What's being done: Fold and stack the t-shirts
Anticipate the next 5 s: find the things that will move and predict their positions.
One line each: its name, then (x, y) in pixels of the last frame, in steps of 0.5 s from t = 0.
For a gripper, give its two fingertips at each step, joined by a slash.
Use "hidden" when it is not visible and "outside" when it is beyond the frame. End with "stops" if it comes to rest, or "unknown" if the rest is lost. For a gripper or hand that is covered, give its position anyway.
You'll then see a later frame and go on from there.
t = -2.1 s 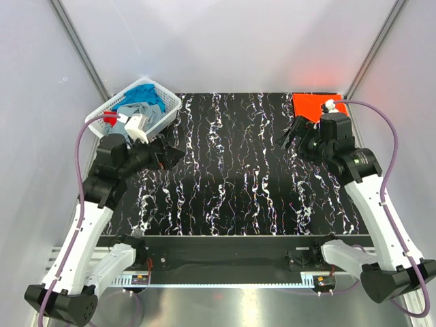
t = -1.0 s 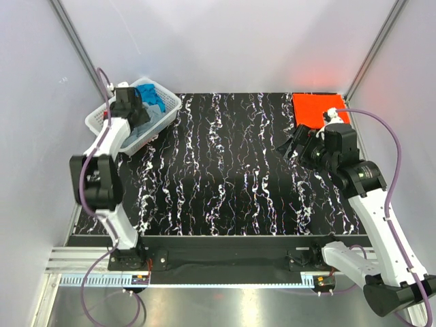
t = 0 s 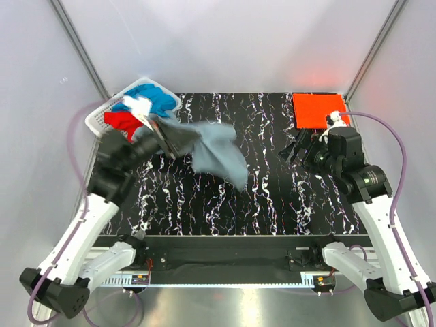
grey-blue t-shirt: (204, 149) (216, 176) (215, 176) (222, 175) (229, 179) (229, 183) stops
robot's left gripper: (199, 133)/(202, 134) (171, 170)/(187, 166) (156, 161)/(170, 152) (164, 157)/(177, 150) (187, 176)/(187, 176) (168, 197)/(175, 194) (171, 146)/(180, 143) (185, 150)/(192, 148) stops
robot's right gripper: (280, 154)/(301, 162) (262, 168)/(280, 176) (250, 185)/(259, 187) (269, 185)/(269, 185) (278, 196)/(278, 196) (283, 189)/(285, 189) (273, 178)/(285, 181) (271, 175)/(284, 178) stops

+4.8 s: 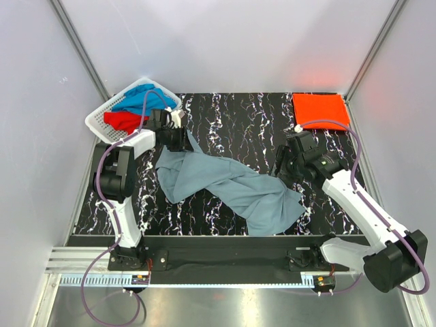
grey-blue t-shirt: (228, 184) (228, 184) (228, 184) (228, 183) (228, 183) (228, 183) (228, 183) (228, 183) (228, 174) (210, 137) (220, 189)
robot's left gripper: (188, 150)/(193, 150) (189, 151)/(191, 150) (189, 152)/(189, 152) (159, 126)/(159, 126) (150, 144)/(150, 144) (153, 146)/(153, 146) (152, 146)/(152, 146) (155, 146)/(155, 146) (150, 135)/(150, 135) (105, 92)/(105, 92) (39, 95)/(39, 95)
robot's right gripper: (270, 174)/(284, 178) (271, 174)/(284, 178) (271, 173)/(285, 177) (291, 180)/(304, 192) (298, 197)/(304, 210) (303, 201)/(305, 213) (301, 201)/(301, 207) (301, 208)/(302, 214) (315, 177)/(315, 177) (394, 110)/(394, 110) (414, 118)/(414, 118)

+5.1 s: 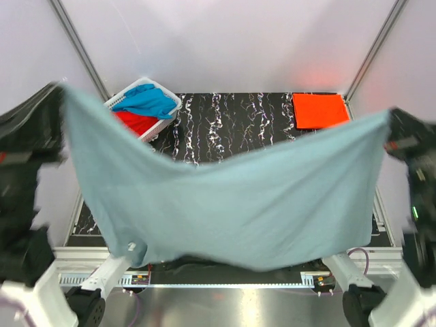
grey-blue t-shirt: (222, 198) (221, 130) (221, 120) (212, 164) (222, 185) (239, 178) (237, 167) (237, 167) (237, 169) (238, 176) (238, 178)
robot's left gripper: (59, 77)/(59, 77) outside (66, 43)/(66, 43) outside (151, 39)/(151, 39) (183, 91)/(183, 91) (184, 95)/(184, 95) (181, 98)/(181, 98) (180, 109)/(180, 109) (183, 140)/(183, 140) (181, 162)/(181, 162)
robot's right gripper: (397, 106)/(397, 106) (360, 53)/(360, 53) (391, 70)/(391, 70) outside (339, 90)/(339, 90) (305, 107)/(305, 107) (306, 96)/(306, 96) (300, 91)/(300, 91) (304, 99)/(304, 99) (311, 112)/(311, 112) (312, 119)/(312, 119)

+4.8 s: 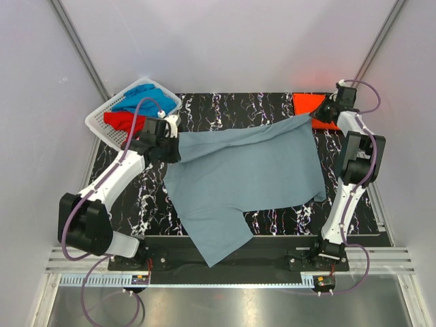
robot's left gripper: (180, 158)/(180, 158) (181, 168)/(181, 168) (177, 174)/(177, 174) (178, 170)/(187, 171) (185, 176)/(194, 174) (170, 185)/(179, 181) (162, 176)/(172, 171) (173, 182)/(183, 178) (176, 190)/(185, 186) stops
robot's right gripper: (311, 116)/(311, 116) (314, 122)/(314, 122) (315, 127)/(315, 127) (317, 132)/(322, 136) (326, 161)/(331, 168) (323, 190)/(327, 198) (326, 193)/(328, 197) (311, 206)/(312, 208) (311, 202)/(312, 204) (333, 201)/(333, 201) (334, 184)/(339, 191)

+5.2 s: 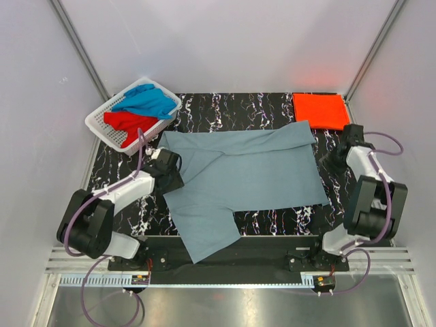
grey-blue t-shirt: (232, 177) (232, 177) (231, 176) (231, 177) (231, 177) (231, 177) (224, 180) (218, 183) (212, 185) stops
robot's left gripper: (170, 189)/(180, 185) (178, 179)/(188, 175) (177, 176)/(187, 171) (177, 176)/(187, 171) (171, 176)/(181, 171) (178, 169)/(189, 166) (182, 183)/(191, 179) (152, 190)/(161, 184) (152, 190)/(162, 184) (154, 188)/(164, 183) (156, 187)/(166, 182)
robot's right gripper: (321, 168)/(327, 175) (307, 144)/(315, 153) (305, 135)/(306, 137) (288, 152)/(297, 156) (321, 141)/(329, 150) (315, 166)/(322, 174) (326, 155)/(332, 162) (320, 162)/(325, 169) (291, 176)/(300, 185) (298, 193)/(303, 204) (299, 203)/(302, 214)

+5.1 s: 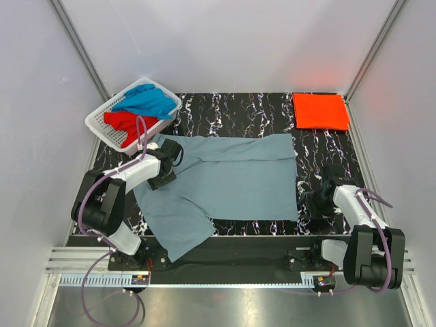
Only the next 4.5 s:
robot's right gripper: (299, 205)/(301, 217) (297, 209)/(297, 211) (296, 195)/(296, 195) (275, 193)/(275, 193) (278, 187)/(287, 190) (283, 200)/(285, 202) (278, 198)/(281, 203) (277, 201)/(279, 206) (278, 197)/(280, 201) (278, 196)/(281, 200)

